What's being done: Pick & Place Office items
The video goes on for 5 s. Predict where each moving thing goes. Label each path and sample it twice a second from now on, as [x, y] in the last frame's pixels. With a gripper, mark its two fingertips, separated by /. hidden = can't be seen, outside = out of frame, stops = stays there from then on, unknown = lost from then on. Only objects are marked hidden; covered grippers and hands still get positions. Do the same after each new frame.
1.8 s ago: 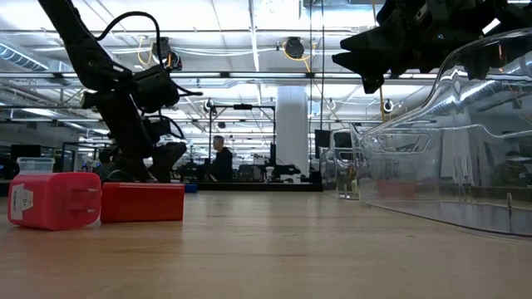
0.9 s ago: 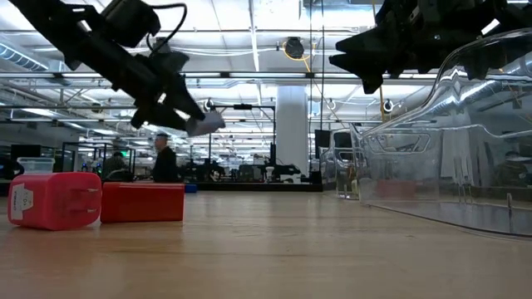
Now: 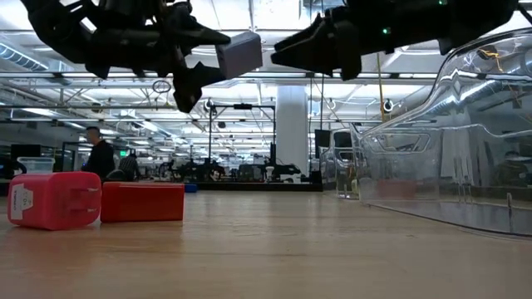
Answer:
lavender charger: [239, 55] [246, 47] [277, 56] [277, 58] [289, 36] [340, 62] [364, 126] [361, 147] [354, 177] [351, 189] [351, 189]
robot's left gripper: [235, 71]/[229, 42] [242, 65]/[235, 33] [269, 74]/[264, 42] [267, 77]/[262, 44] [254, 68]/[253, 38] [210, 77]/[213, 61] [177, 101]/[184, 87] [178, 97]/[185, 82] stops
robot's right gripper: [274, 58]/[279, 50] [264, 49]/[268, 45] [268, 60]/[267, 54] [269, 59]/[268, 55] [282, 36]/[282, 39] [337, 57]/[338, 62] [359, 126]/[365, 128] [356, 144]/[363, 145] [356, 144]/[364, 145] [350, 138]/[361, 140] [324, 90]/[326, 95]

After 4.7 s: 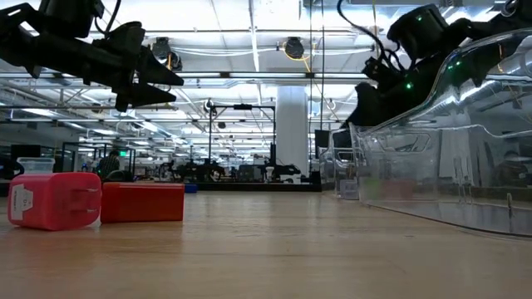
pink charger: [55, 201] [55, 201] [55, 201] [55, 201] [55, 201] [95, 167] [135, 133] [176, 99] [218, 64] [241, 52] [250, 57]
red charger: [141, 202] [141, 202] [141, 202] [141, 202] [141, 202] [145, 202] [149, 202] stops
robot's left gripper: [178, 97]/[185, 82] [178, 97]/[185, 81] [180, 80]/[170, 53] [124, 59]/[65, 29] [94, 181]/[5, 184] [75, 211]/outside [92, 182]/[37, 184] [187, 102]/[171, 100] [225, 84]/[227, 78] [242, 62]/[243, 53] [255, 66]/[256, 57]
robot's right gripper: [342, 129]/[351, 131] [323, 59]/[321, 67] [324, 49]/[321, 58] [323, 46]/[321, 57] [323, 35]/[320, 45] [323, 35]/[320, 45] [323, 35]/[320, 45] [322, 40]/[320, 49] [320, 53]/[321, 61] [292, 59]/[297, 73] [253, 56]/[258, 76]

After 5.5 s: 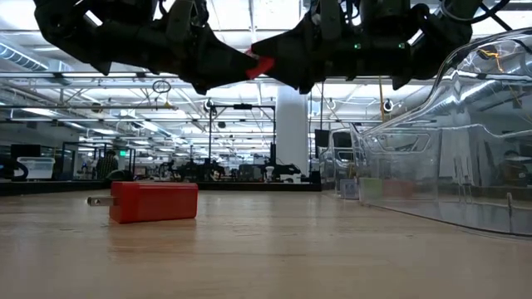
pink charger: [258, 63] [258, 63] [292, 81] [326, 100] [360, 118] [364, 131] [369, 144] [361, 168] [354, 187] stops
red charger: [152, 202] [152, 202] [152, 202] [152, 202] [152, 202] [152, 202] [152, 202] [152, 202] [156, 202] [178, 202] [180, 196]
robot's left gripper: [256, 72]/[257, 64] [256, 75]/[256, 66] [254, 76]/[254, 63] [234, 77]/[234, 68] [234, 90]/[234, 81] [234, 90]/[234, 81] [234, 89]/[234, 81] [234, 91]/[235, 80] [213, 95]/[203, 72] [186, 185]/[163, 188] [187, 185]/[182, 189]
robot's right gripper: [253, 49]/[255, 66] [254, 59]/[255, 69] [260, 58]/[260, 67] [303, 61]/[305, 68] [352, 117]/[357, 120] [360, 136]/[366, 140] [359, 135]/[366, 139] [344, 117]/[353, 124] [329, 71]/[330, 86] stops

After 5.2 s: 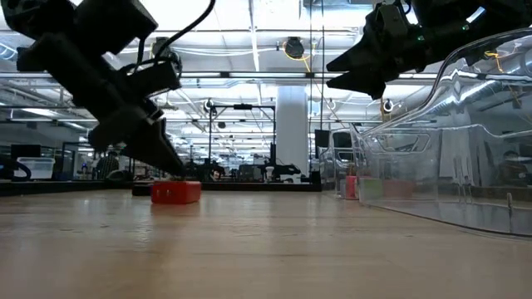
red charger: [175, 192] [169, 192] [175, 192] [174, 193] [172, 192] [174, 191] [185, 175] [214, 112] [233, 43] [236, 33] [239, 39]
robot's left gripper: [184, 170]/[183, 173] [181, 160]/[191, 156] [187, 193]/[199, 183] [197, 182]/[188, 174] [178, 186]/[177, 193] [176, 190]/[181, 191] [178, 187]/[180, 191] [233, 103]/[233, 84] [247, 52]/[239, 6] [252, 50]/[244, 4] [251, 55]/[244, 11]
robot's right gripper: [328, 67]/[329, 83] [326, 72]/[328, 87] [325, 71]/[327, 86] [325, 71]/[327, 86] [325, 71]/[327, 86] [325, 71]/[327, 86] [325, 71]/[327, 86] [317, 55]/[317, 72] [292, 26]/[287, 34] [249, 37]/[247, 38] [250, 32]/[247, 34]

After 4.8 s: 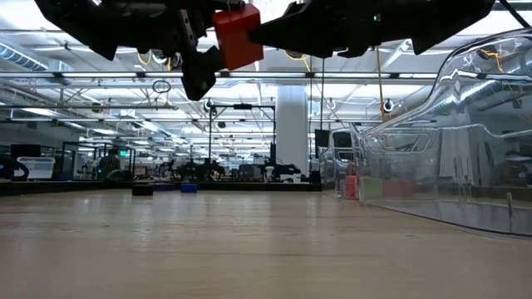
red charger: [239, 37] [239, 43] [244, 47] [277, 53] [325, 79] [357, 131] [358, 147] [358, 151] [354, 168] [348, 189] [348, 189]
robot's left gripper: [251, 55]/[244, 8] [252, 58]/[245, 11] [251, 49]/[245, 10] [213, 58]/[210, 36] [194, 82]/[193, 68] [184, 99]/[192, 84] [184, 101]/[192, 86] [184, 101]/[192, 86] [184, 101]/[192, 86] [184, 101]/[192, 87] [183, 106]/[191, 92]
robot's right gripper: [250, 34]/[247, 35] [249, 36]/[247, 36] [250, 42]/[248, 43] [286, 33]/[283, 37] [332, 68]/[334, 71] [360, 123]/[365, 123] [368, 138]/[373, 138] [367, 138]/[373, 138] [366, 137]/[374, 138] [362, 134]/[371, 136] [345, 112]/[352, 115]

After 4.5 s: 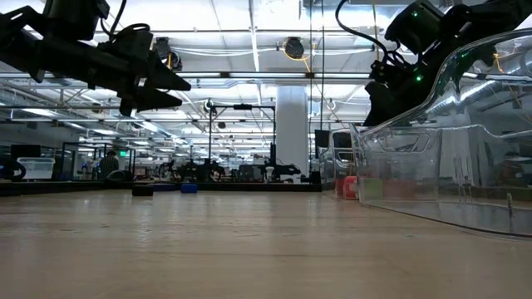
black flash drive: [142, 190] [142, 190] [142, 190] [142, 190] [148, 190] [157, 191] [160, 191] [160, 191] [160, 191] [162, 189] [164, 187]
robot's left gripper: [184, 101]/[192, 87] [183, 106]/[191, 92] [157, 153]/[171, 140] [127, 178]/[147, 169] [142, 188]/[162, 178] [166, 184]/[179, 179] [149, 198]/[157, 198] [140, 202]/[145, 207] [140, 203]/[144, 207] [143, 201]/[147, 204] [162, 189]/[165, 190]
robot's right gripper: [362, 134]/[371, 136] [345, 112]/[352, 115] [334, 93]/[339, 98] stops

